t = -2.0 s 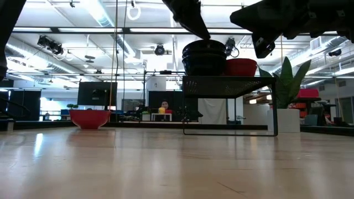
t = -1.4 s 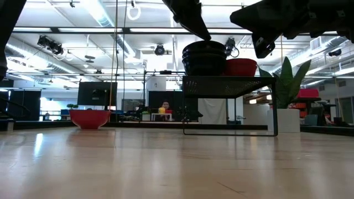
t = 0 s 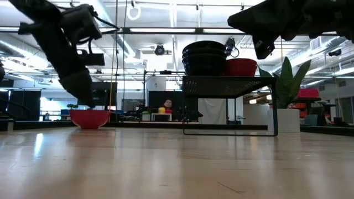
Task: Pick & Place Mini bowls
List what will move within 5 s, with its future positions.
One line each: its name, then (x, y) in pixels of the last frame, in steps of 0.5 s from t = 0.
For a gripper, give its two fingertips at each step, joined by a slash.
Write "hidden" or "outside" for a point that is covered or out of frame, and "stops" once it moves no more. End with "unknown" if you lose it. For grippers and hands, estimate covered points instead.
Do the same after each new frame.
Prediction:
red mini bowl: (90, 119) (91, 119) (98, 116) (111, 101) (146, 68) (180, 35) (206, 33) (250, 54) (253, 12) (242, 38) (241, 56)
robot's left gripper: (93, 104)/(94, 107) (94, 113)/(95, 116) (102, 113)/(102, 113) (102, 78)/(101, 77) (153, 15)/(152, 14) outside outside (179, 23)/(170, 15) (163, 73)/(161, 69) (156, 83)/(156, 80) (156, 83)/(156, 80)
robot's right gripper: (229, 21)/(229, 22) (229, 20)/(228, 21) (229, 20)/(229, 21) (229, 2)/(228, 4) outside outside outside (308, 28)/(307, 28) outside (233, 32)/(233, 32) (234, 48)/(234, 48)

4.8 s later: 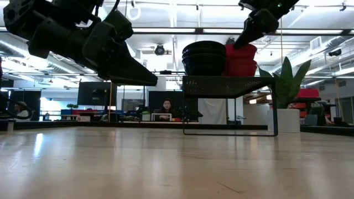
red mini bowl: (241, 54) (241, 59) (240, 60) (240, 62) (240, 63) stops
robot's left gripper: (156, 83)/(156, 80) (156, 83)/(156, 80) (157, 83)/(156, 80) (157, 83)/(156, 80) (157, 83)/(156, 80) (157, 83)/(156, 79) (157, 83)/(156, 79) (157, 83)/(156, 79) (157, 82)/(157, 79) (159, 76)/(159, 72) (153, 33)/(152, 26)
robot's right gripper: (234, 47)/(234, 47) (233, 52)/(233, 52) (233, 59)/(233, 59) (235, 56)/(235, 56) (233, 46)/(233, 47) (231, 55)/(231, 55) (230, 51)/(230, 52) (241, 37)/(241, 37) (245, 58)/(245, 58) (247, 60)/(247, 60) (251, 36)/(251, 36)

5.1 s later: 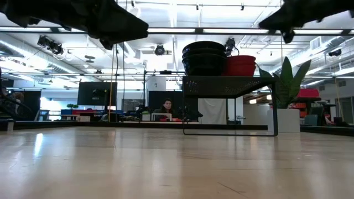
robot's left gripper: (148, 33)/(148, 26) (144, 37)/(144, 32) (143, 40)/(143, 34) (138, 49)/(138, 45) (118, 63)/(118, 59) (104, 57)/(104, 55) (90, 39)/(90, 38) (92, 40)/(92, 40) (87, 42)/(87, 42) (89, 52)/(88, 51) (92, 52)/(91, 51)
robot's right gripper: (257, 27)/(257, 27) (280, 25)/(280, 25) (283, 28)/(282, 29) (274, 50)/(274, 50) (274, 52)/(274, 52) (277, 52)/(277, 53) stops

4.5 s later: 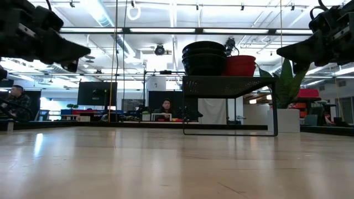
robot's left gripper: (89, 52)/(88, 51) (92, 52)/(91, 51) (88, 44)/(88, 44) (87, 37)/(86, 37) stops
robot's right gripper: (277, 52)/(277, 52) (277, 52)/(277, 52) (279, 48)/(279, 48) (280, 42)/(280, 42) (280, 42)/(280, 42) (280, 45)/(280, 46) stops

